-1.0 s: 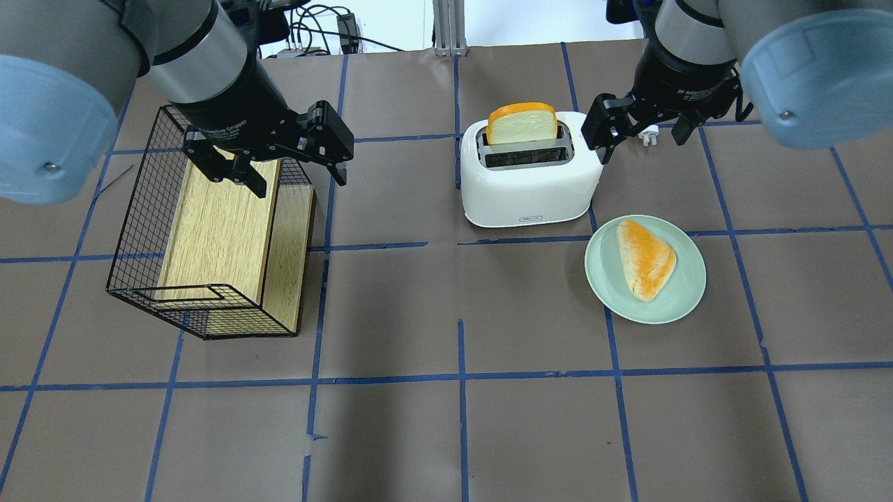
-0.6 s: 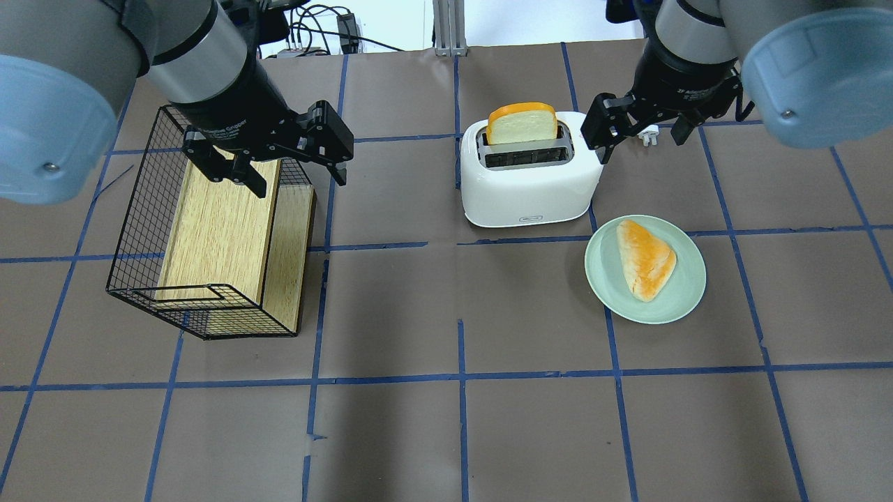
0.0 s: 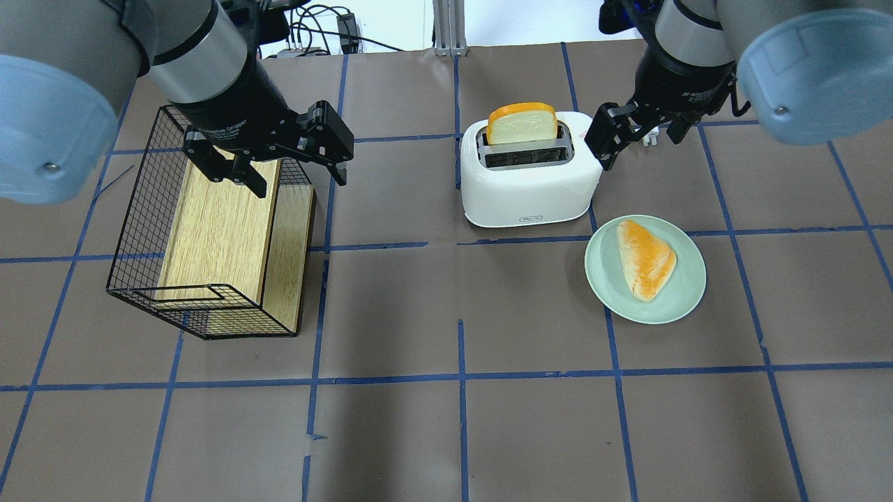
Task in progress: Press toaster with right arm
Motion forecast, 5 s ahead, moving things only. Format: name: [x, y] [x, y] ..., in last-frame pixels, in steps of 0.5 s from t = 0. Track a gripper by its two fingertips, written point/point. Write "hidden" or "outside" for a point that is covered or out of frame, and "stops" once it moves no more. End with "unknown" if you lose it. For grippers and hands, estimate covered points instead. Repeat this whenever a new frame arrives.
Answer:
right gripper: [607, 167]/[675, 141] [613, 155]/[650, 139] [619, 143]/[626, 137] [619, 140]/[625, 135] [618, 137]/[624, 133] [616, 139]/[621, 136] [613, 146]/[617, 141] [609, 152]/[613, 147] stops

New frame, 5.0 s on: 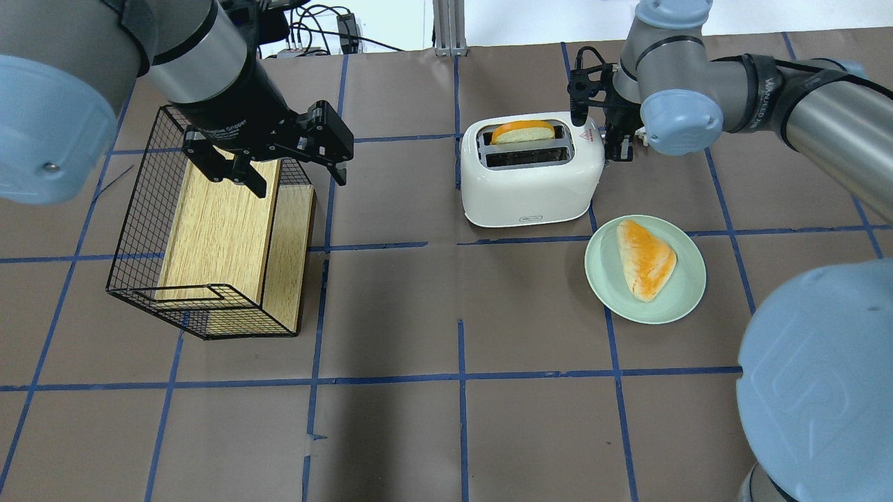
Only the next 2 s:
right gripper: [608, 158]/[613, 152] [610, 159]/[614, 153] [612, 149]/[618, 143] [619, 153]/[630, 142] [627, 164]/[672, 138]

